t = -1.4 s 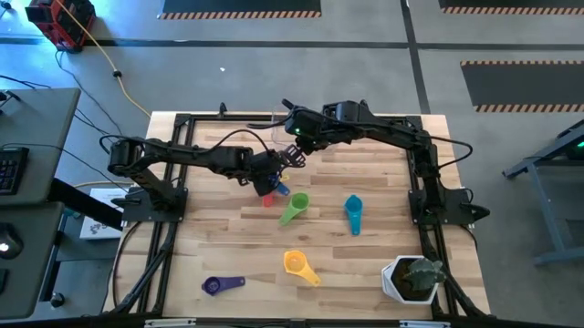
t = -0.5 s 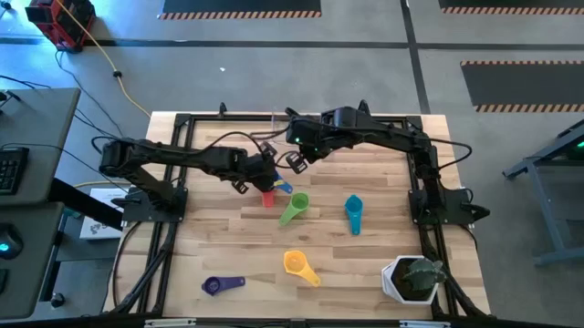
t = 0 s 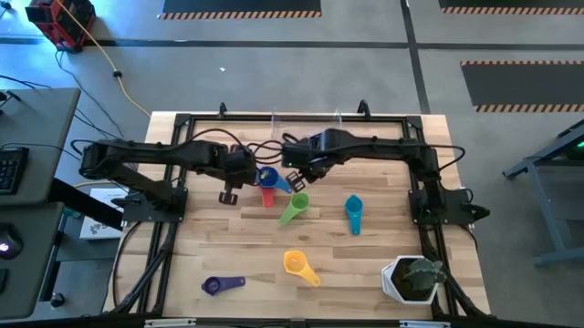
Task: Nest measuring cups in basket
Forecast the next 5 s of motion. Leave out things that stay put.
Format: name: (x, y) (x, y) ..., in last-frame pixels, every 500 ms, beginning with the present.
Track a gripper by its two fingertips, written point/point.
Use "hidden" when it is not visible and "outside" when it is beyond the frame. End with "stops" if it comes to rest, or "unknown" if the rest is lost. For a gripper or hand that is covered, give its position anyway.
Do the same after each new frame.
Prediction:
robot's left gripper: (245, 177)/(245, 179) (240, 191)/(240, 193) (252, 191)/(252, 193) (257, 193)/(257, 195) (262, 195)/(263, 196) (267, 194)/(267, 195) (262, 194)/(263, 195) (252, 192)/(253, 193) (244, 190)/(245, 192) stops
robot's right gripper: (309, 175)/(311, 174) (296, 183)/(298, 182) (292, 180)/(294, 179) (291, 179)/(293, 178) (286, 186)/(288, 186) (280, 193)/(282, 192) (282, 191)/(284, 190) (288, 217)/(289, 217) (302, 239)/(304, 237) (303, 246)/(307, 242) (296, 252)/(300, 247)

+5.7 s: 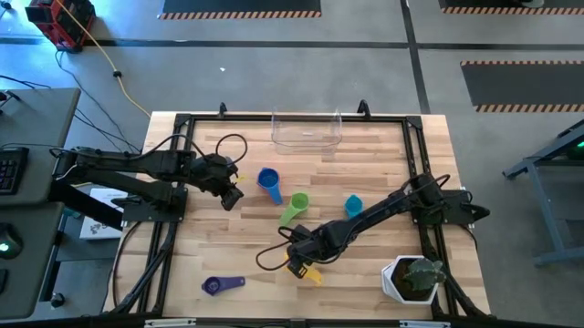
yellow measuring cup: (302, 266) (289, 242) (278, 206) (272, 185) stops
robot's left gripper: (242, 194)/(243, 195) (242, 192)/(242, 194) (241, 179)/(242, 180) (239, 166)/(240, 167) (238, 163)/(239, 164) (238, 163)/(239, 164) (238, 163)/(239, 164) (237, 164)/(238, 165) (235, 165)/(236, 166) (235, 165)/(236, 167) (229, 169)/(230, 171)
robot's right gripper: (301, 254)/(301, 254) (291, 238)/(291, 238) (278, 190)/(278, 190) (272, 164)/(272, 164) (274, 170)/(274, 170) (276, 172)/(276, 172) (275, 172)/(277, 171) (279, 176)/(283, 174) (283, 191)/(287, 189) (286, 193)/(290, 192) (294, 200)/(298, 199)

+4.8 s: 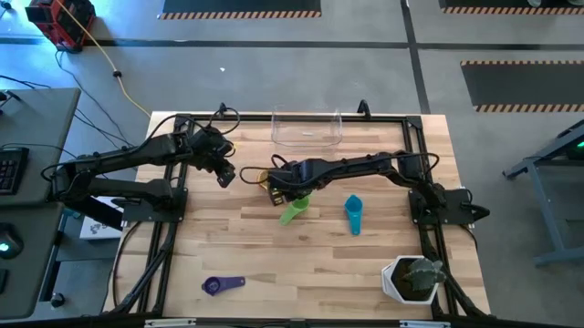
green measuring cup: (295, 208) (295, 208) (295, 208) (295, 208) (295, 208) (295, 208) (295, 208) (294, 203) (301, 206) (289, 193) (276, 180)
robot's left gripper: (233, 167)/(234, 168) (218, 174)/(219, 175) stops
robot's right gripper: (290, 194)/(294, 193) (300, 207)/(304, 206) (304, 205)/(308, 205) (307, 202)/(314, 202) (308, 202)/(317, 202) (305, 200)/(314, 200) (304, 201)/(312, 201) (308, 197)/(308, 197) (313, 194)/(314, 194) (311, 179)/(311, 179) (279, 163)/(279, 163)

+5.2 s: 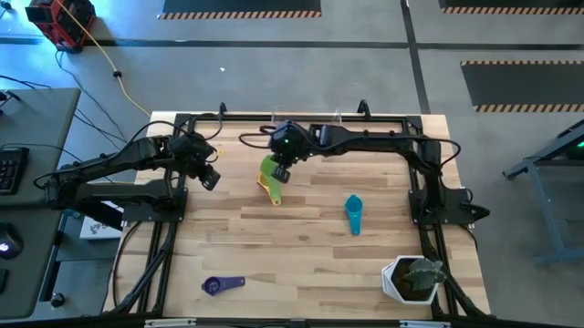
robot's right gripper: (272, 160)/(272, 160) (268, 168)/(268, 168) (269, 167)/(269, 167) (269, 170)/(269, 170) (269, 172)/(270, 168) (281, 174)/(283, 170) (307, 185)/(311, 182) (333, 189)/(336, 186) (354, 205)/(358, 202) (342, 209)/(346, 207) (347, 210)/(349, 209)

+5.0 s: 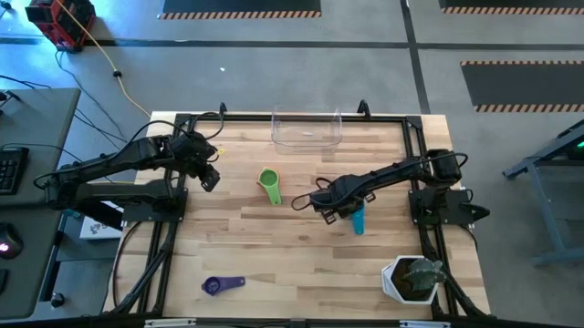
teal measuring cup: (357, 213) (336, 210) (300, 175) (277, 155) (270, 164) (270, 178) (271, 183) stops
robot's right gripper: (347, 210)/(349, 209) (328, 205)/(328, 205) (292, 166)/(292, 166) (270, 144)/(270, 144) (263, 160)/(263, 160) (263, 178)/(263, 178) (265, 181)/(265, 181) (264, 180)/(266, 178) (286, 185)/(289, 183) (289, 192)/(292, 190) (282, 194)/(285, 192)

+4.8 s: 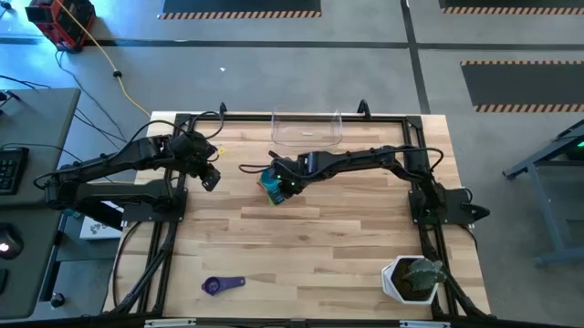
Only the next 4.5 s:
robot's left gripper: (218, 172)/(219, 173) (218, 173)/(219, 174) (220, 187)/(220, 188) (218, 201)/(218, 205) (210, 223)/(210, 228) (210, 241)/(209, 247) (209, 267)/(209, 273) (209, 276)/(209, 282) (212, 275)/(212, 280) (216, 274)/(216, 275)
robot's right gripper: (283, 193)/(285, 191) (278, 196)/(281, 195) (261, 195)/(263, 193) (258, 185)/(261, 183) (262, 186)/(265, 184) (273, 188)/(275, 186) (279, 188)/(282, 186) stops

